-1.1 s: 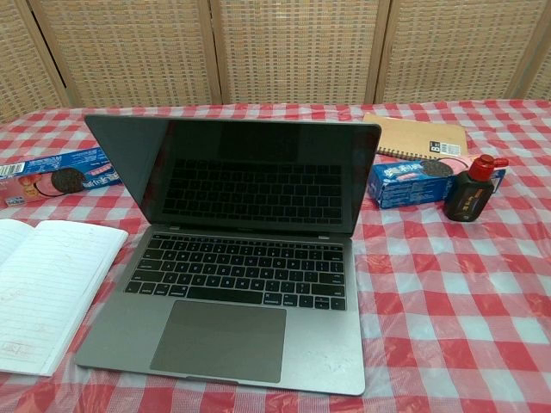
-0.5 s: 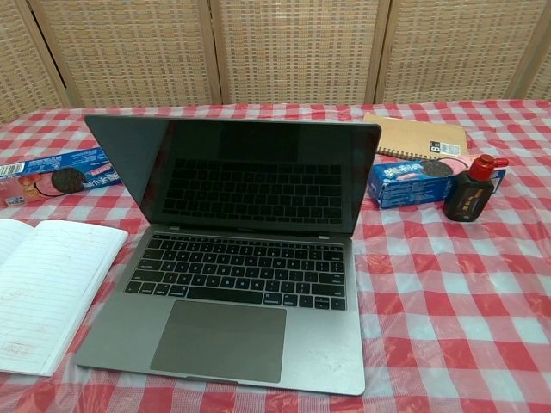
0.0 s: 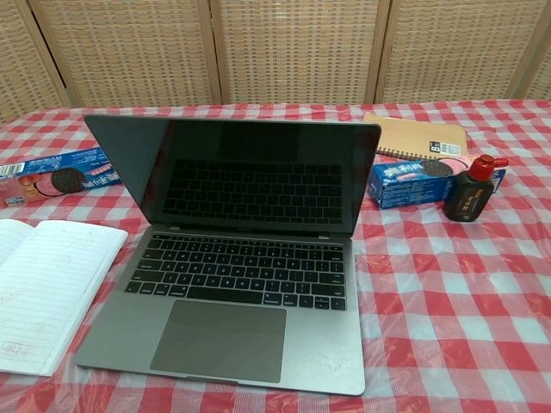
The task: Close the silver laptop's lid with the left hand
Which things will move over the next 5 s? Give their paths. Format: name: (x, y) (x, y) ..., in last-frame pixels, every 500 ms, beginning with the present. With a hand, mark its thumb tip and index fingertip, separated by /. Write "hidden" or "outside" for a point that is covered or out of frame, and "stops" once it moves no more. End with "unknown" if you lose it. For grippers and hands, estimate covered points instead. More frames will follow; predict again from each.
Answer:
silver laptop: (234, 251) (234, 251) (234, 251) (234, 251) (234, 251) (234, 255) (232, 268) (231, 288) (228, 303) stops
left five-fingered robot hand: outside outside (0, 69)/(107, 52) (52, 19)/(159, 26) (101, 63)/(184, 87) (124, 86)/(189, 126) (118, 107)/(179, 154) (109, 141)/(165, 196) (112, 182)/(157, 243) (120, 222)/(160, 279) (129, 265)/(163, 318)

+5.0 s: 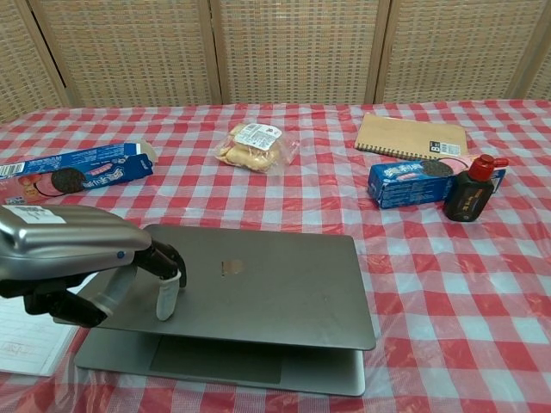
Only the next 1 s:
left five-fingered robot hand: (129, 265)/(163, 318) (130, 292)/(160, 341) (128, 298)/(161, 344)

